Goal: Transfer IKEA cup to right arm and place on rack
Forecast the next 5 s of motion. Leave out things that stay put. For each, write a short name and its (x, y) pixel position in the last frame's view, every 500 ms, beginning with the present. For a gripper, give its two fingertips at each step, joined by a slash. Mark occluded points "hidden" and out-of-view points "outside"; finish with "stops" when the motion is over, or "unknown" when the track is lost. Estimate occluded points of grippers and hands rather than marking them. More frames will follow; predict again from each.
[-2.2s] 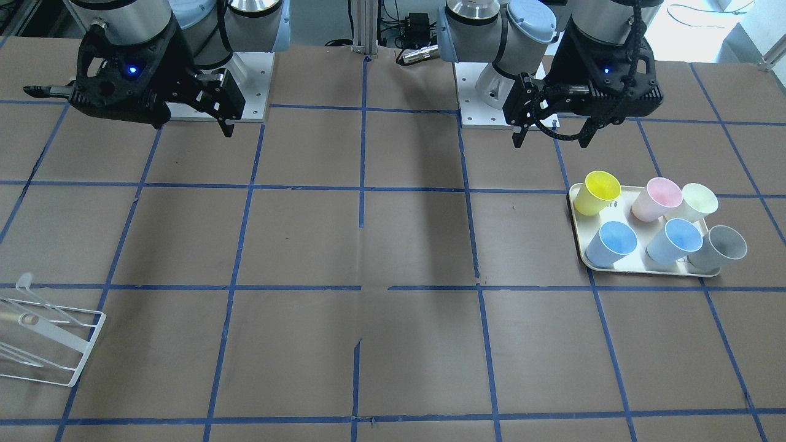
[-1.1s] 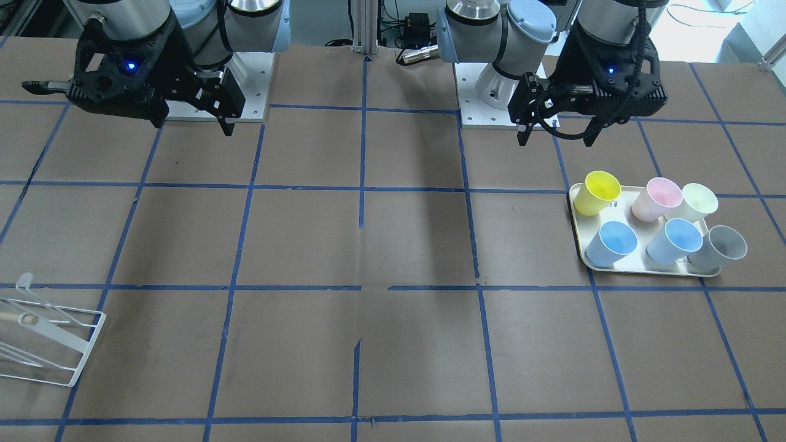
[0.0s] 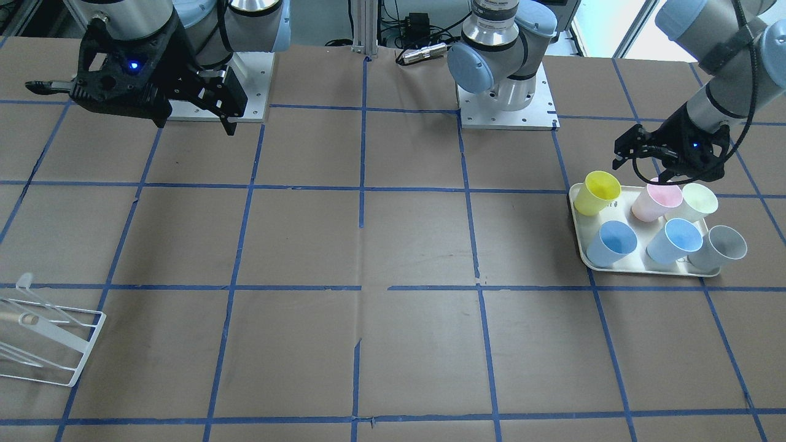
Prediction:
yellow cup: (597, 193) (597, 193) (597, 193) (597, 193) (596, 193) (595, 194) (579, 174) (558, 146) (536, 118) (490, 76) (430, 27)
robot's left gripper: (656, 181)/(614, 167) (642, 195)/(603, 179) (634, 199)/(596, 183) (631, 201)/(594, 186) (626, 204)/(590, 189) (617, 207)/(594, 198) (611, 202)/(609, 202) (612, 176)/(611, 175) (568, 145)/(567, 144) (474, 92)/(473, 90) (420, 50)/(420, 47)
robot's right gripper: (227, 128)/(164, 120) (227, 128)/(164, 120) (243, 127)/(182, 123) (255, 128)/(200, 128) (270, 137)/(232, 141) (291, 141)/(262, 148) (298, 135)/(275, 144) (298, 139)/(290, 145) (293, 135)/(305, 133) (310, 120)/(322, 106) (315, 97)/(327, 77)

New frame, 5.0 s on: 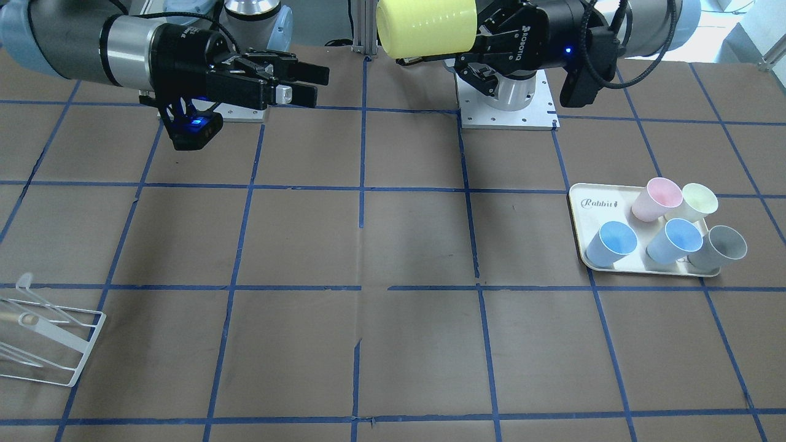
yellow cup: (426, 25) (420, 21) (414, 17) (409, 14) (409, 13) (409, 13) (410, 13) (410, 12) (410, 11) (410, 10) (396, 15)
robot's left gripper: (419, 49)/(419, 46) (402, 38)/(403, 35) (401, 37)/(401, 34) (400, 38)/(401, 35) (400, 37)/(400, 34) (400, 37)/(401, 34) (400, 37)/(400, 34) (400, 37)/(400, 34) (400, 37)/(400, 34) (400, 53)/(403, 19) (409, 72)/outside
robot's right gripper: (315, 95)/(327, 76) (322, 61)/(333, 45) (338, 20)/(347, 8) (359, 2)/outside (360, 7)/outside (360, 18)/(364, 1) (368, 11)/outside (380, 15)/outside (395, 9)/outside stops

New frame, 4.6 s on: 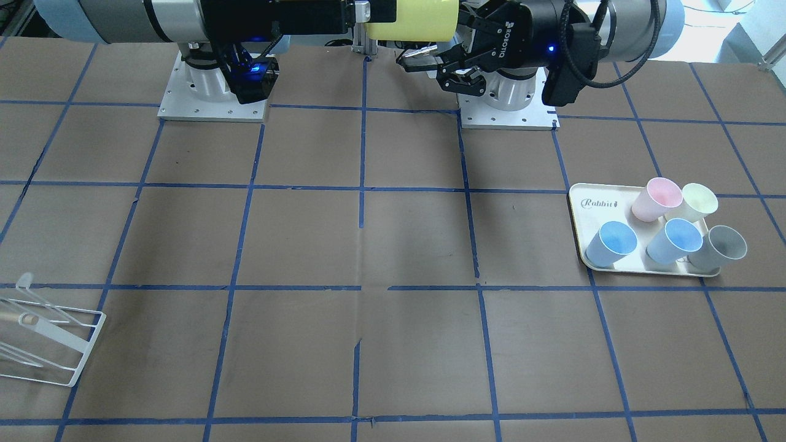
yellow cup: (410, 10) (392, 17) (374, 24) (350, 37) (305, 75) (271, 112) (247, 148) (222, 183) (163, 220) (91, 263) (21, 312)
robot's left gripper: (401, 59)/(406, 13) (409, 72)/outside (409, 73)/outside (409, 72)/outside (412, 85)/(414, 13) (465, 140)/(435, 97) (550, 194)/(493, 180) (582, 177)/(518, 171) (592, 157)/(530, 150) (582, 169)/(524, 167) (582, 161)/(524, 160)
robot's right gripper: (396, 6)/outside (389, 11)/outside (370, 19)/outside (333, 37)/(344, 14) (274, 67)/(297, 41) (257, 133)/(274, 106) (256, 163)/(256, 144) (237, 178)/(216, 166) (178, 204)/(142, 196) (91, 246)/(48, 240) (14, 292)/outside

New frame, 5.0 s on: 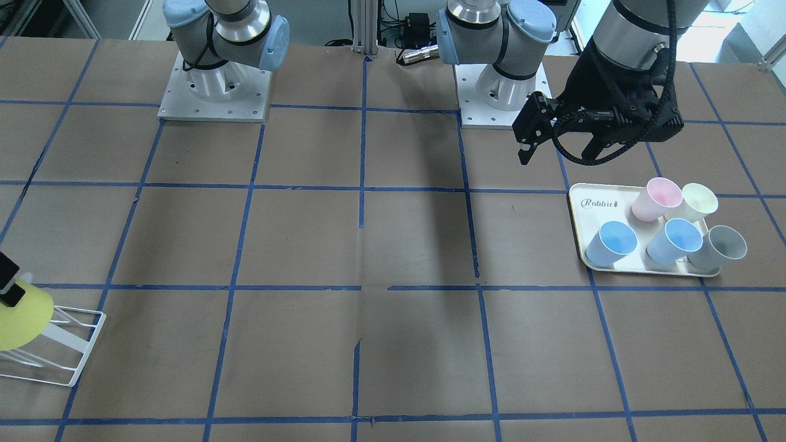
yellow cup: (17, 314) hidden hidden (0, 362) (0, 361) (0, 359) (3, 357) (9, 354) stops
robot's right gripper: (11, 295)/outside outside outside outside outside outside outside outside outside outside outside

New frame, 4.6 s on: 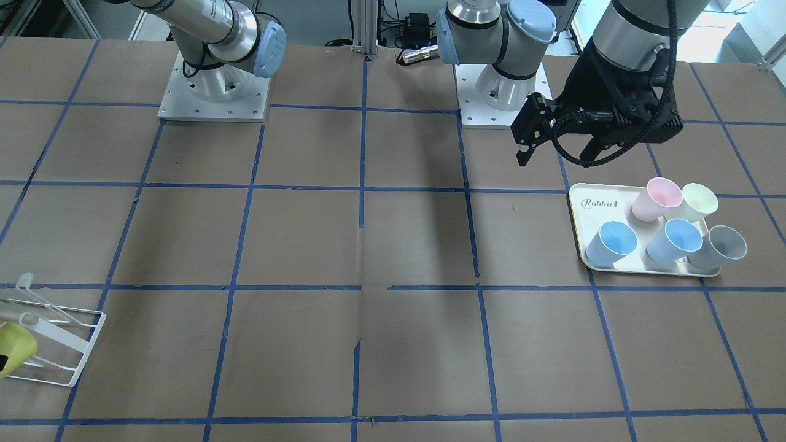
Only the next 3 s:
robot's right gripper: outside outside outside (61, 196)/outside (170, 137)/(103, 130) (203, 123)/(141, 117) (210, 119)/(150, 114)

